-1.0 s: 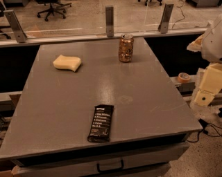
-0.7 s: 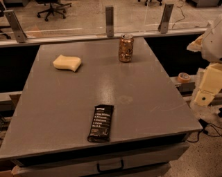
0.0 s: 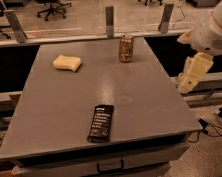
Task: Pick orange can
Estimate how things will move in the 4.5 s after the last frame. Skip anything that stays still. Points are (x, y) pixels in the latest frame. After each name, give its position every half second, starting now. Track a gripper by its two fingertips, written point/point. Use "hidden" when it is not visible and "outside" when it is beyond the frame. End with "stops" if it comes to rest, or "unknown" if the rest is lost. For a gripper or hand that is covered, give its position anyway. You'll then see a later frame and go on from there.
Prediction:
orange can: (126, 48) (126, 48) (126, 48) (126, 48) (126, 48) (126, 48) (126, 48) (123, 48) (120, 49) (112, 50)
robot gripper: (183, 91)/(179, 85) (162, 71)/(161, 66) (153, 65)/(153, 59) (147, 64)/(148, 58) (138, 59)/(140, 54) (127, 57)/(131, 51) (117, 54)/(122, 47) (114, 51)/(118, 45) (113, 49)/(116, 43) (105, 50)/(108, 44)

